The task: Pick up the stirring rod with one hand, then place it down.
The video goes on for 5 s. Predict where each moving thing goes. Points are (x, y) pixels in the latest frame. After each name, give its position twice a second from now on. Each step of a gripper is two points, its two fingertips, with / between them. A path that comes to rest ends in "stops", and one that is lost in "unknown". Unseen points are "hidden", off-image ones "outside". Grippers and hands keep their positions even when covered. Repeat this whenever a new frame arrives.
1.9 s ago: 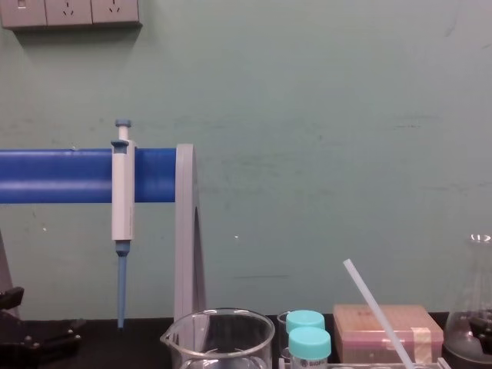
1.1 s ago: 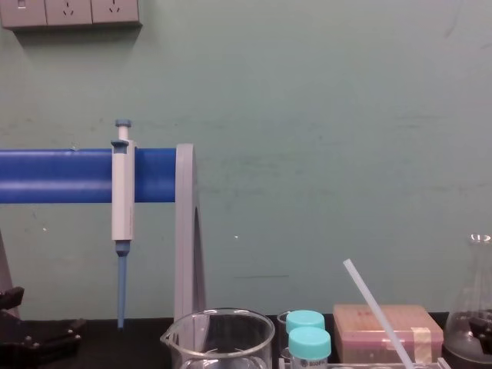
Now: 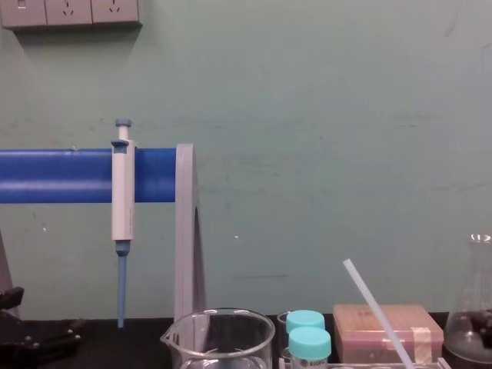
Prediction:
translucent white stirring rod: (407, 363) (407, 363) (407, 363) (407, 363) (407, 363) (407, 363) (407, 363) (407, 361) (413, 324) (429, 250) (437, 166)
right black gripper: (474, 324)/(490, 301) (447, 273)/(486, 254) (397, 288)/(432, 264) (368, 318)/(404, 290) (349, 336)/(385, 305) (349, 333)/(380, 307) (357, 327)/(374, 312) (367, 322)/(372, 317) (379, 280)/(385, 274) (403, 203)/(411, 198) (419, 122)/(428, 117)

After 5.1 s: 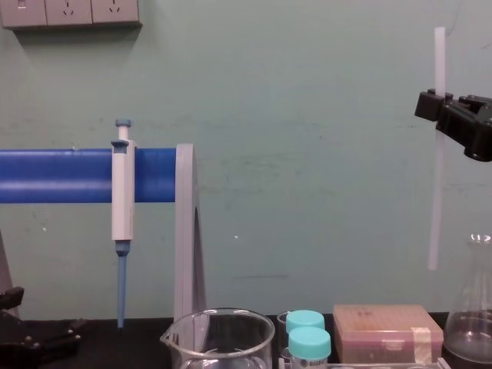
translucent white stirring rod: (438, 148) (437, 158) (431, 165) (431, 171) (431, 174) (432, 179) (432, 198) (430, 234) (428, 271) (427, 307) (427, 336)
right black gripper: (421, 105)/(430, 101) (418, 114)/(429, 110) (413, 121)/(424, 118) (411, 127)/(422, 123) (411, 130)/(421, 126) (411, 135)/(422, 130) (411, 153)/(420, 148) (408, 188)/(417, 183) (405, 223)/(413, 218) (404, 258)/(411, 253) (402, 286)/(410, 281)

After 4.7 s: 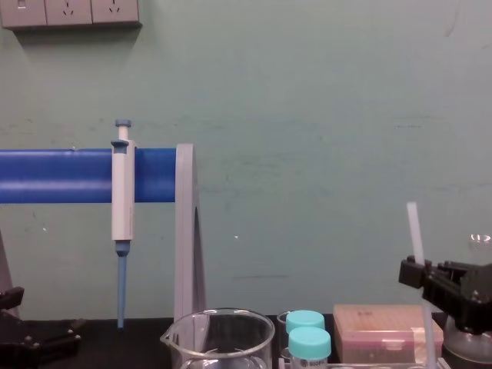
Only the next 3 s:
translucent white stirring rod: (427, 321) (427, 345) (421, 349) (413, 356) (408, 361) stops
right black gripper: (404, 272)/(411, 267) (402, 295)/(409, 290) (396, 299)/(412, 290) (388, 293)/(419, 276) (417, 286)/(450, 265) (468, 293)/(490, 273) (468, 310)/(490, 289)

